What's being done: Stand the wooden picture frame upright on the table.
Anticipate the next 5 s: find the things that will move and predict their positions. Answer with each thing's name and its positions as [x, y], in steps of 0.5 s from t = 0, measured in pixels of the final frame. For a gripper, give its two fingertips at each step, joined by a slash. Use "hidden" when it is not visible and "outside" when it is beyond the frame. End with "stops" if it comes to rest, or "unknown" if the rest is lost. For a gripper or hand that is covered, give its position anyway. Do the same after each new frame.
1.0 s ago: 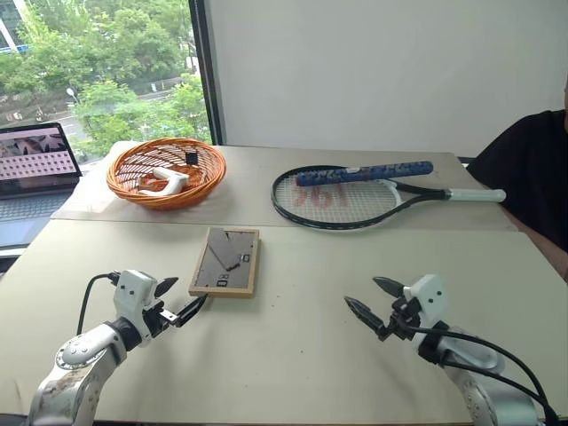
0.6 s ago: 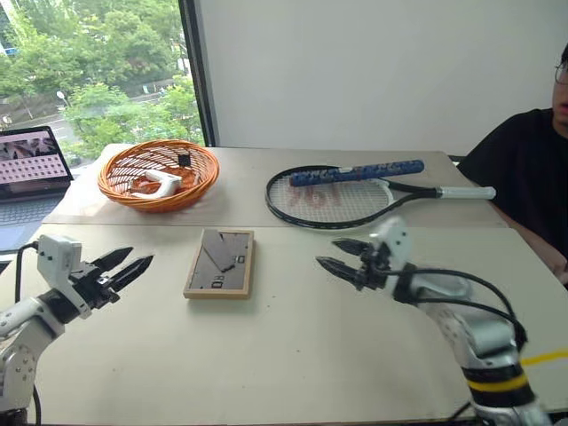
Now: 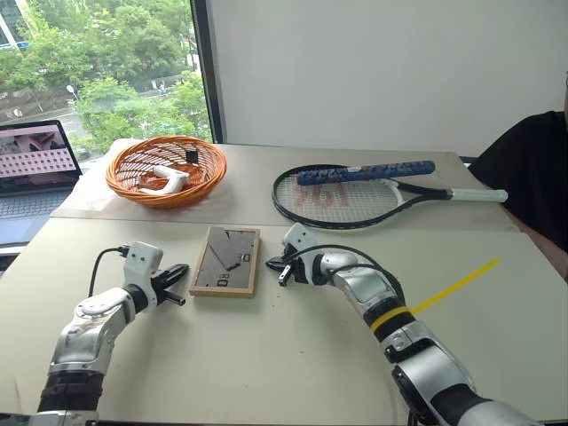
wooden picture frame: [226, 262] [244, 277] [246, 291] [242, 294] [238, 303] [250, 301] [253, 300] [263, 302] [259, 303] [271, 300] [260, 298]
left gripper: [189, 267]/[186, 264] [221, 297]/[217, 292] [224, 317]/[221, 310] [184, 304]/[180, 300] [208, 284]/[205, 280] [228, 281]/[224, 277] [223, 292]/[219, 288] [227, 302]/[224, 298] [215, 303]/[211, 301] [252, 305]/[241, 312] [258, 308]/[247, 313]
right gripper: [265, 264]/[268, 261] [276, 283]/[278, 278] [294, 320]/[296, 315] [305, 274]/[309, 270] [275, 305]/[277, 301] [286, 311]/[288, 306] [295, 292]/[297, 288] [298, 285]/[301, 281] [318, 305]/[322, 300] [302, 300]/[304, 296] [288, 306]/[289, 301]

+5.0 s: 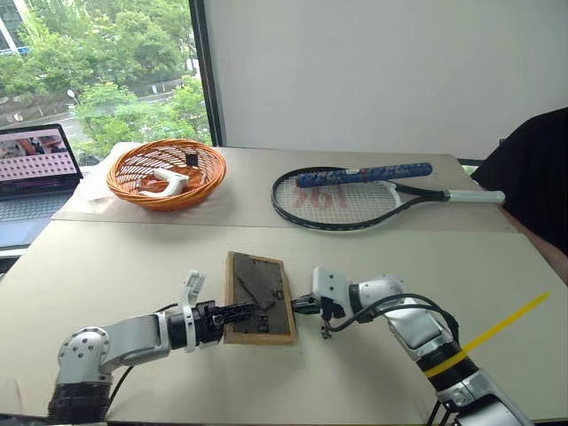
wooden picture frame: [259, 298] [261, 290] [263, 281] [259, 271] [249, 264] [250, 262] [253, 263] [280, 213] [281, 233] [278, 237] [277, 239]
left gripper: [258, 308]/[248, 313] [261, 299]/[250, 303] [264, 289]/[253, 293] [257, 278]/[247, 283] [246, 271]/[238, 275] [239, 267]/[228, 272] [233, 266]/[217, 271] [205, 285]/[199, 278] [216, 289]/[209, 280] [219, 286]/[210, 277] [221, 285]/[211, 275]
right gripper: [287, 306]/[288, 302] [274, 291]/[281, 279] [262, 276]/[273, 257] [277, 271]/[290, 244] [315, 253]/[325, 225] [296, 246]/[310, 240] [276, 235]/[280, 258] [284, 244]/[297, 230] [280, 260]/[292, 254] [278, 273]/[292, 260] [283, 278]/[300, 262]

